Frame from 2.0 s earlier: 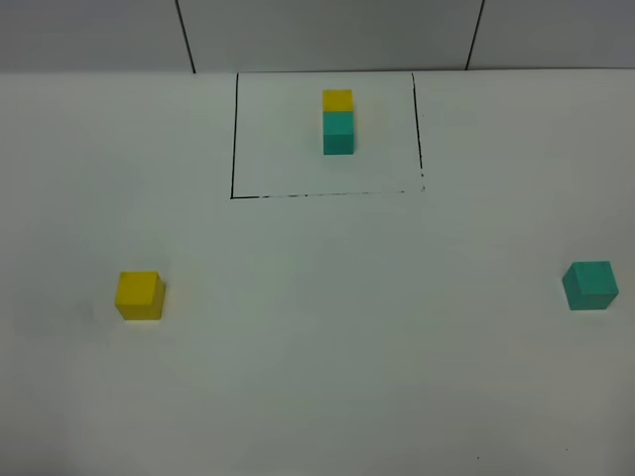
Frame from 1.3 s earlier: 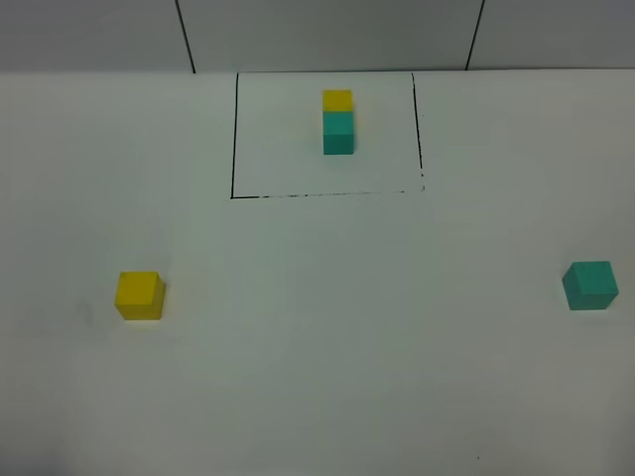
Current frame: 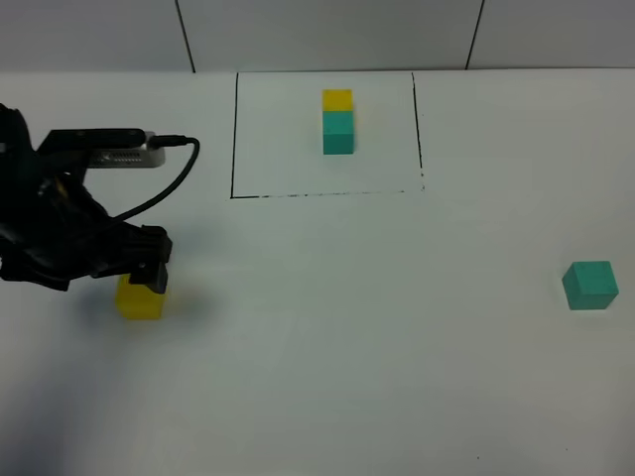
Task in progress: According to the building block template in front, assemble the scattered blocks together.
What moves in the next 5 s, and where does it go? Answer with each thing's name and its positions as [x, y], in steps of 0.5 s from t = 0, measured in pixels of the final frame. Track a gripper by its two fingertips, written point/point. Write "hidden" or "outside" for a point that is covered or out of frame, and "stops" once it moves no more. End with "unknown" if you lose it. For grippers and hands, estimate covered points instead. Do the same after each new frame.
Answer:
yellow cube: [140, 296] [140, 296] [140, 296] [138, 296] [164, 268] [289, 244] [330, 238] [338, 239] stops
left gripper: [63, 290]/[160, 293] [62, 286]/[157, 290] [84, 302]/[173, 305] [115, 309]/[161, 310] [149, 265]/[178, 285] [284, 237]/[298, 266] [329, 233]/[331, 266] [338, 235]/[338, 269] [337, 236]/[337, 274] [309, 188]/[325, 254] [216, 101]/[278, 156]

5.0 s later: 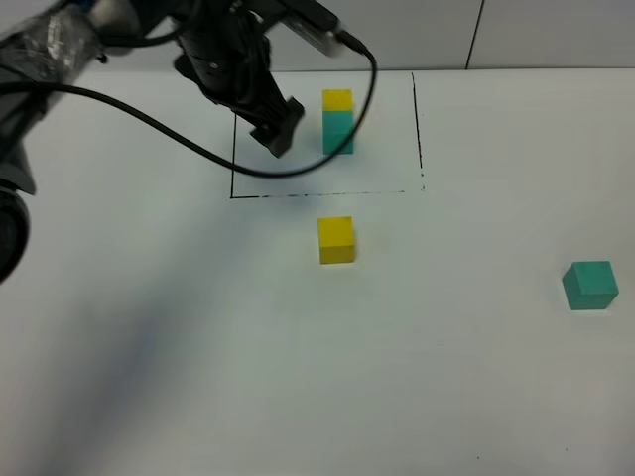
left gripper: [216, 101]/[278, 156] [8, 135]/[99, 156] [0, 222]/[3, 219] outside outside outside outside outside outside outside outside

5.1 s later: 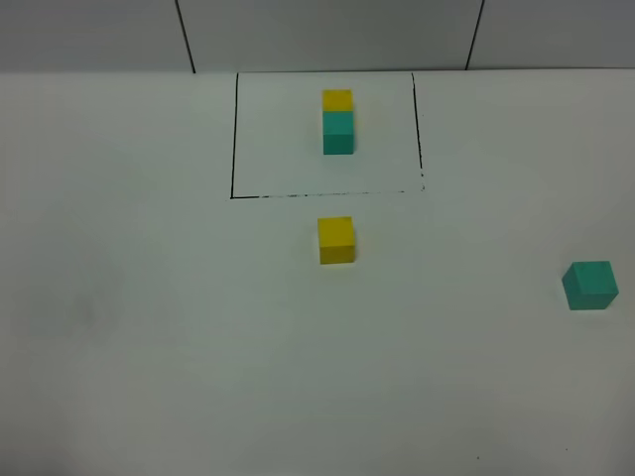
teal cube: [590, 286] [590, 286] [590, 286] [590, 286] [590, 286] [587, 287] [535, 256] [476, 234] [437, 235] [398, 236] [376, 238]
right gripper: outside outside outside outside [545, 298]/[625, 295] [557, 306]/[614, 304] [522, 287]/[552, 265] [473, 269]/[490, 233] [443, 267]/[452, 232] [413, 266]/[414, 231] [396, 267]/[393, 232]

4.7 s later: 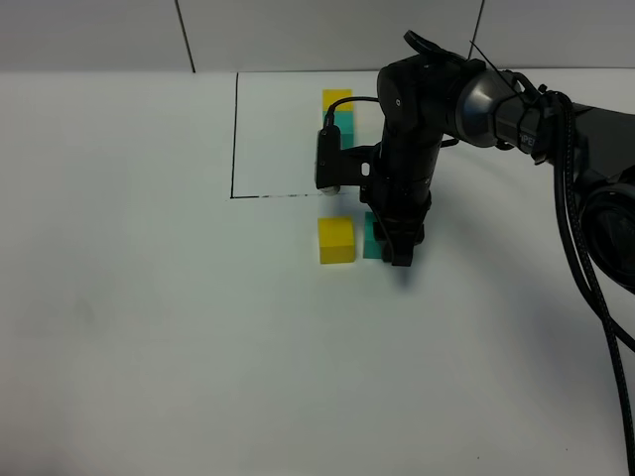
right gripper: [400, 265]/[397, 230] [392, 269]/[390, 233] [392, 269]/[390, 233] [396, 269]/[393, 231] [414, 222]/[425, 173] [426, 224]/[443, 172] [436, 243]/[457, 191] [407, 258]/[423, 201] [359, 265]/[366, 204] [357, 275]/[362, 215] [347, 277]/[362, 229]

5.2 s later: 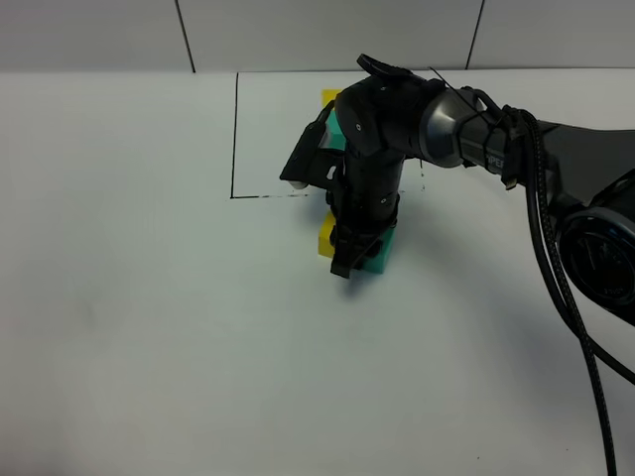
teal cube: [372, 248] [363, 250] [354, 252] [354, 260] stops
right gripper: [340, 276]/[363, 233] [335, 264]/[368, 239] [330, 252]/[372, 246] [332, 263]/[375, 259] [324, 264]/[375, 263] [307, 246]/[397, 244] [420, 208]/[513, 210] [533, 170]/[630, 176] [598, 213]/[633, 223] outside outside

